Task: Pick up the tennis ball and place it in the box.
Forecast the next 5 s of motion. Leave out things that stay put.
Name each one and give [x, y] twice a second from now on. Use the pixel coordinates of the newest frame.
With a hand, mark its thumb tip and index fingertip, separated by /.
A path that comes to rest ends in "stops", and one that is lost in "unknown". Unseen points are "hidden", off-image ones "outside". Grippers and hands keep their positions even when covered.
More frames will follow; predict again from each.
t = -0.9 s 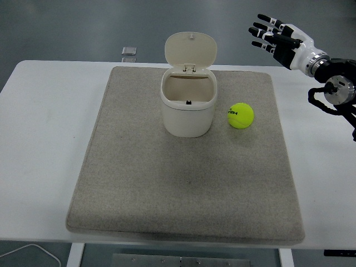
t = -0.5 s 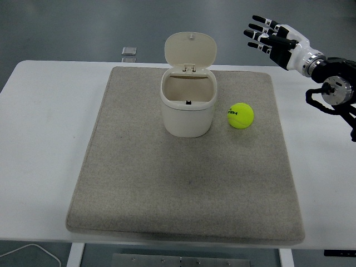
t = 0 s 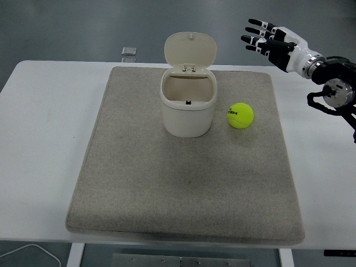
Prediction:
yellow tennis ball: [241, 116] [241, 116] [241, 116] [241, 116] [241, 116] [241, 116] [241, 116] [241, 116] [241, 115] [237, 115] [232, 115]
black and white robot hand: [241, 38]/[249, 21] [235, 46]/[242, 24] [230, 59]/[234, 33] [236, 92]/[228, 61] [247, 111]/[232, 79] [248, 118]/[232, 86] [247, 123]/[232, 92] [244, 128]/[228, 98] [240, 129]/[226, 102] [237, 128]/[225, 105] [232, 128]/[219, 107]

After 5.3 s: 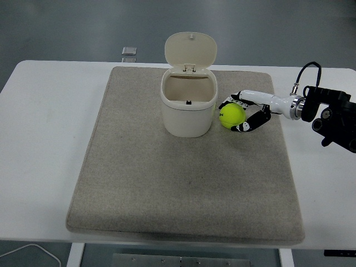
yellow tennis ball: [232, 116] [243, 113] [262, 92] [231, 78] [197, 78] [189, 82] [190, 81] [194, 91] [197, 101] stops
black and white robot hand: [231, 129]/[219, 107] [242, 125]/[229, 105] [261, 106]/[246, 82] [232, 94]/[214, 68] [199, 95]/[179, 68] [190, 98]/[171, 72] [191, 97]/[172, 71] [202, 94]/[181, 63] [219, 89]/[196, 53] [248, 80]/[234, 47] [264, 53]/[264, 27]

